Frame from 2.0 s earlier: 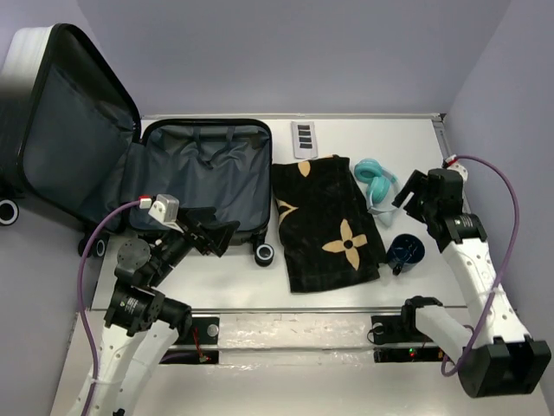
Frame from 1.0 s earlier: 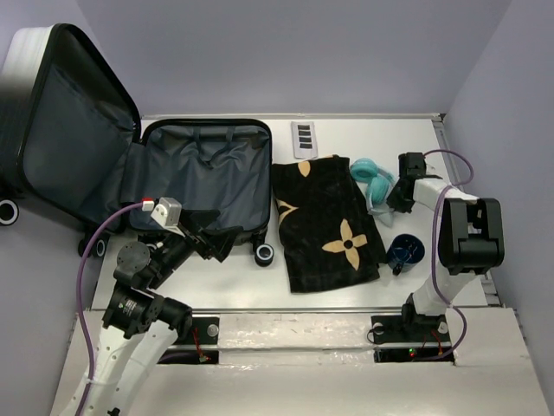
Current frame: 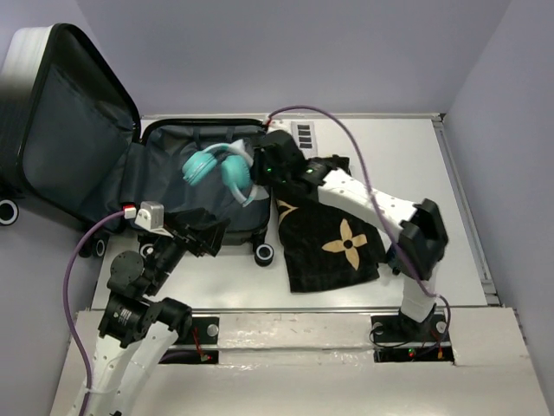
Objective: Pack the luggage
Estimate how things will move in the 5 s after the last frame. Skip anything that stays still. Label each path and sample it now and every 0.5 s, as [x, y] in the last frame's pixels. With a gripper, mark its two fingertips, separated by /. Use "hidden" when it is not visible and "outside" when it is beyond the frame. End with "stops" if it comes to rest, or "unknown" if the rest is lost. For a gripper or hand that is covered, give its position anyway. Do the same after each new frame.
teal cat-ear headphones: [225, 170] [186, 187] [193, 190] [193, 190] [193, 190] [193, 190] [193, 190] [193, 190] [193, 190] [192, 195] [191, 197]
dark blue mug: [405, 252] [405, 252] [405, 252] [405, 252] [399, 253] [405, 244] [281, 142] [194, 161] [188, 154] [203, 159] hidden
robot's left gripper: [206, 208]/[229, 216] [216, 206]/[239, 213] [314, 229]/[337, 243] [386, 237]/[410, 255] [387, 241]/[392, 245] [395, 230]/[398, 232] [246, 126]/[249, 126] [182, 175]/[185, 174] [179, 161]/[182, 159] [174, 147]/[194, 131] [230, 137]/[254, 130]
robot's right gripper: [253, 170]/[255, 170] [242, 160]/[267, 160] [417, 139]/[442, 151] [423, 164]/[447, 172] [412, 180]/[435, 184] [407, 183]/[430, 186] [412, 180]/[435, 182] [370, 186]/[393, 187] [339, 187]/[361, 188] [329, 201]/[352, 201] [320, 247]/[321, 247]

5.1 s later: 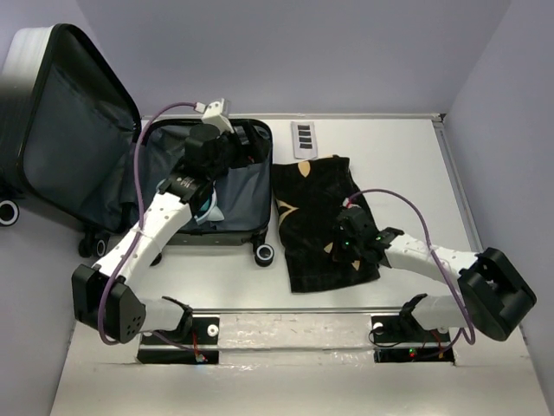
black towel with tan flowers: [326, 224] [334, 224] [334, 224] [332, 224] [327, 224] [366, 217] [370, 214] [332, 180] [294, 145] [251, 141] [206, 179]
robot's left gripper: [246, 147]/[271, 144] [290, 153]/[318, 159] [300, 156]/[326, 163] [298, 136]/[326, 143] [289, 145]/[316, 152] [295, 167]/[320, 173] [293, 188]/[318, 190] [316, 189]/[316, 189] [321, 115]/[321, 115] [148, 102]/[148, 102] [145, 152]/[146, 151]
robot's right gripper: [330, 256]/[331, 256] [390, 231]/[391, 232] [387, 210]/[405, 227] [361, 240]/[386, 254] [365, 242]/[368, 243] [413, 226]/[416, 228] [414, 224]/[417, 225] [409, 217]/[412, 219] [391, 175]/[394, 176] [269, 143]/[273, 143] [242, 175]/[245, 175]

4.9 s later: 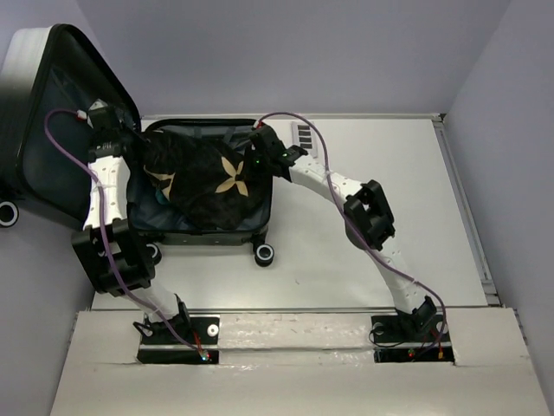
white packet of black hairpins: [304, 140] [304, 140] [304, 140] [305, 140] [306, 142] [312, 159] [320, 165] [276, 154] [198, 183] stops
robot's left gripper: [145, 146]/[145, 146] [123, 154]/[145, 133] [174, 165]/[201, 154] [194, 188]/[222, 187] [197, 192]/[226, 192] [195, 193]/[224, 193] [193, 193]/[222, 192] [175, 176]/[206, 169] [112, 183]/[139, 161] [63, 236]/[80, 202] [52, 215]/[63, 194]
robot's right gripper: [241, 178]/[245, 178] [236, 159]/[259, 157] [307, 126]/[318, 128] [304, 146]/[326, 149] [313, 152]/[317, 152] [322, 166]/[322, 166] [333, 167]/[333, 167] [274, 142]/[274, 142] [224, 184]/[239, 181] [255, 188]/[268, 180] [261, 211]/[275, 203]

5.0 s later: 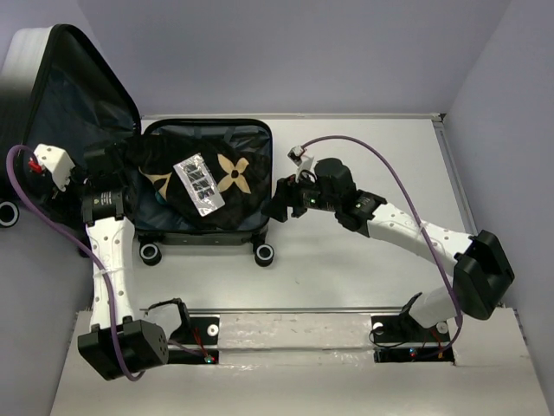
black and white space-print suitcase: [132, 152] [134, 149] [172, 160] [210, 172] [246, 187] [255, 198] [257, 200] [259, 199] [266, 200] [270, 194] [280, 183]
robot's left gripper: [52, 217]/[65, 193] [66, 199]/[66, 199] [128, 184]/[128, 184] [205, 195]/[225, 194] [247, 158]/[284, 157] [176, 98]/[206, 86] [191, 83]/[214, 75] [218, 116]/[235, 110] [189, 152]/[207, 144] [167, 226]/[188, 215] [219, 236]/[238, 229]
robot's right gripper: [261, 211]/[275, 202] [260, 212]/[280, 207] [275, 199]/[277, 199] [292, 206]/[294, 206] [316, 216]/[318, 216] [338, 205]/[362, 203] [297, 248]/[297, 248] [292, 261]/[292, 261] [324, 236]/[324, 236] [321, 158]/[321, 158] [270, 113]/[285, 110]

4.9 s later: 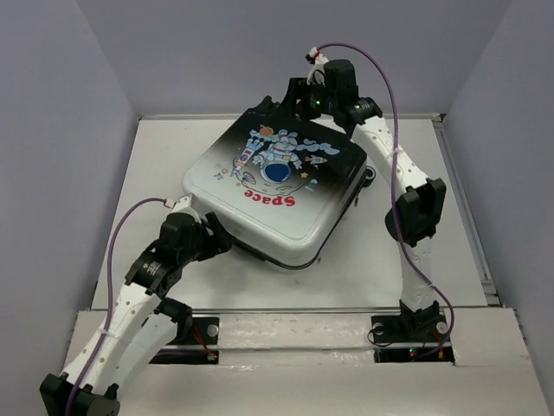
black and white space-print suitcase: [279, 184] [285, 182] [287, 182] [287, 182] [286, 181] [289, 173] [289, 174] [287, 174] [283, 171] [286, 170] [293, 166]
robot's left gripper: [212, 244]/[233, 237] [231, 228]/[248, 223] [261, 248]/[261, 248] [287, 261]/[290, 261] [285, 251]/[290, 251] [273, 232]/[278, 231] [265, 243]/[270, 243] [272, 250]/[277, 250] [281, 247]/[285, 247] [290, 241]/[294, 241] [292, 236]/[298, 237]
robot's right gripper: [277, 112]/[292, 111] [340, 196]/[340, 196] [340, 241]/[343, 241] [330, 246]/[335, 244] [325, 253]/[331, 249] [329, 250]/[336, 248] [330, 239]/[340, 235] [328, 234]/[335, 229] [320, 230]/[320, 230] [320, 245]/[320, 245] [320, 253]/[320, 253]

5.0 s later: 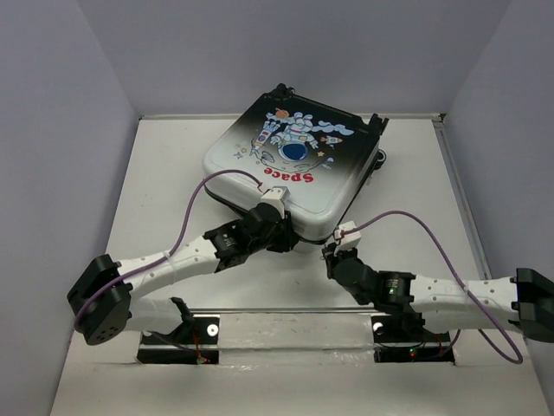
black and white space-print suitcase: [293, 166] [295, 169] [294, 178] [300, 176] [301, 175] [301, 175] [303, 176] [297, 174] [283, 169] stops
robot's left gripper: [292, 236]/[298, 237] [247, 209]/[272, 208] [253, 234]/[268, 235] [279, 239]/[295, 240] [230, 172]/[252, 167] [200, 154]/[218, 141] [213, 157]/[229, 145] [214, 189]/[229, 176] [191, 206]/[211, 190] [194, 172]/[214, 161] [252, 226]/[255, 227]
robot's right gripper: [320, 253]/[320, 253] [320, 259]/[320, 259] [306, 274]/[306, 274] [268, 286]/[268, 286] [319, 252]/[329, 250] [376, 203]/[376, 203] [401, 164]/[403, 165] [367, 183]/[369, 184] [345, 139]/[359, 146] [349, 187]/[361, 187] [345, 223]/[347, 223]

